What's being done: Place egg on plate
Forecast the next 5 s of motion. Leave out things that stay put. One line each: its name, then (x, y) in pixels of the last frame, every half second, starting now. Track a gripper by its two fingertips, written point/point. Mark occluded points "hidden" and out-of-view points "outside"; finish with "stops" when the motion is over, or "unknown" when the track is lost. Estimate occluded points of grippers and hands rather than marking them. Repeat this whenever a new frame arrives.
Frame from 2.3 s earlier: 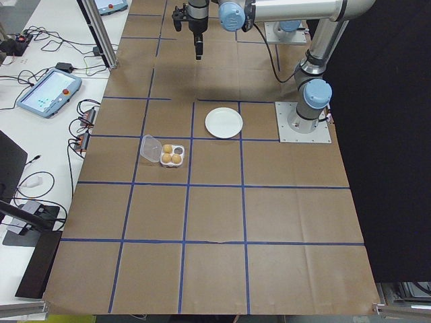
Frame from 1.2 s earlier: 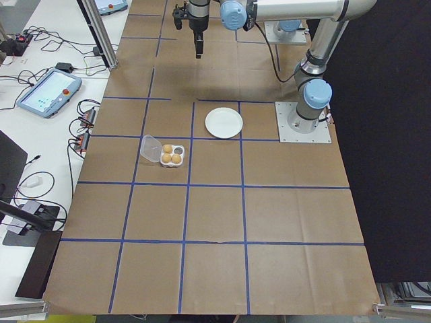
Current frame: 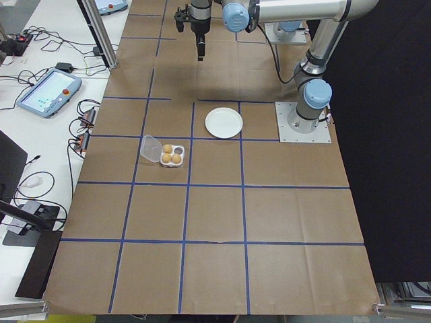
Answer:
brown egg: (176, 159) (176, 159) (176, 159) (176, 159) (176, 159) (176, 159) (176, 159) (176, 160) (176, 160) (175, 158) (190, 139)
black gripper: (201, 61)/(201, 55) (205, 96)/(207, 89) (201, 122)/(202, 113) (195, 145)/(195, 136) (188, 160)/(188, 150) (179, 167)/(179, 155) (176, 167)/(177, 156) (176, 166)/(177, 157) (176, 165)/(177, 157) (175, 162)/(176, 155) (189, 144)/(191, 137)

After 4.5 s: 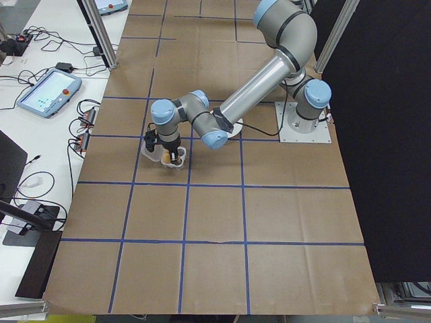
brown egg: (175, 157) (192, 138) (206, 122) (213, 120) (218, 119) (212, 121) (210, 122) hidden hidden hidden hidden
black gripper: (174, 162)/(176, 155) (191, 142)/(192, 135) (205, 127)/(207, 120) (213, 124)/(215, 118) (218, 123)/(220, 116) (210, 128)/(212, 118) (192, 135)/(194, 126) (179, 141)/(183, 134) (171, 145)/(182, 139) (164, 148)/(181, 145) (162, 151)/(181, 148)

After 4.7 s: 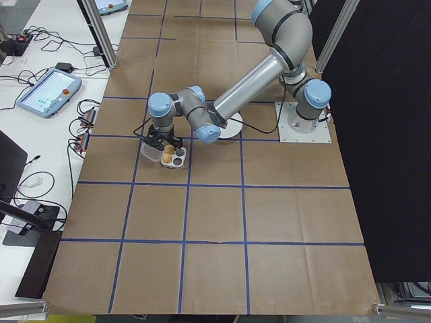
brown egg: (169, 149) (169, 149) (169, 149) (169, 149) (169, 148) (169, 146) (171, 142) (188, 131) (206, 121) (219, 113) (219, 116)
black gripper: (162, 149)/(181, 147) (163, 151)/(181, 148) (164, 153)/(182, 149) (165, 154)/(182, 150) (165, 153)/(180, 149) (164, 150)/(177, 146) (165, 145)/(177, 142) (182, 135)/(194, 131) (199, 126)/(211, 120) (210, 119)/(223, 113) (198, 123)/(216, 121)

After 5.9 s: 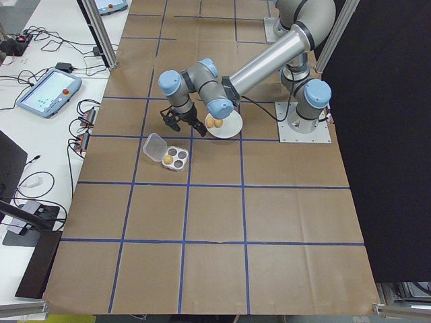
brown egg: (168, 159) (168, 159) (168, 159) (168, 159) (168, 159) (168, 159) (168, 159) (168, 160) (168, 160) (169, 157) (175, 149)
black gripper: (178, 131)/(204, 135) (173, 143)/(188, 141) (167, 155)/(173, 146) (162, 164)/(173, 152) (160, 168)/(173, 155) (160, 168)/(173, 155) (160, 168)/(173, 155) (161, 167)/(172, 156) (161, 165)/(171, 157) (163, 162)/(172, 154) (172, 153)/(177, 145)

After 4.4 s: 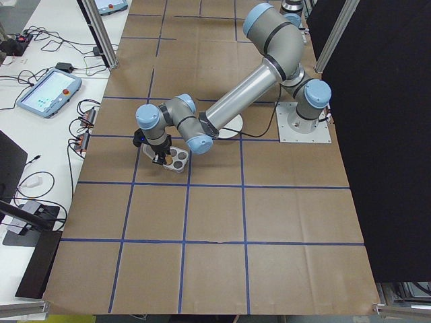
brown egg: (168, 159) (173, 150) (178, 144) hidden hidden hidden (233, 130) stops
black gripper: (161, 164)/(170, 156) (170, 155)/(176, 147) (182, 145)/(185, 138) (202, 134)/(206, 128) (223, 124)/(226, 118) (222, 127)/(226, 119) (217, 131)/(221, 121) (201, 133)/(203, 124) (191, 106)/(193, 98) (182, 78)/(183, 71) (182, 63)/(184, 57)

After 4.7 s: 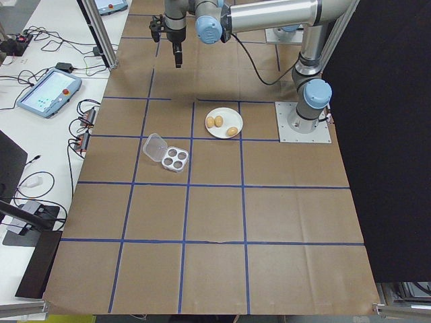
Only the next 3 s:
black gripper: (178, 67)/(180, 61) (184, 60)/(186, 54) (190, 54)/(192, 47) (192, 51)/(195, 45) stops

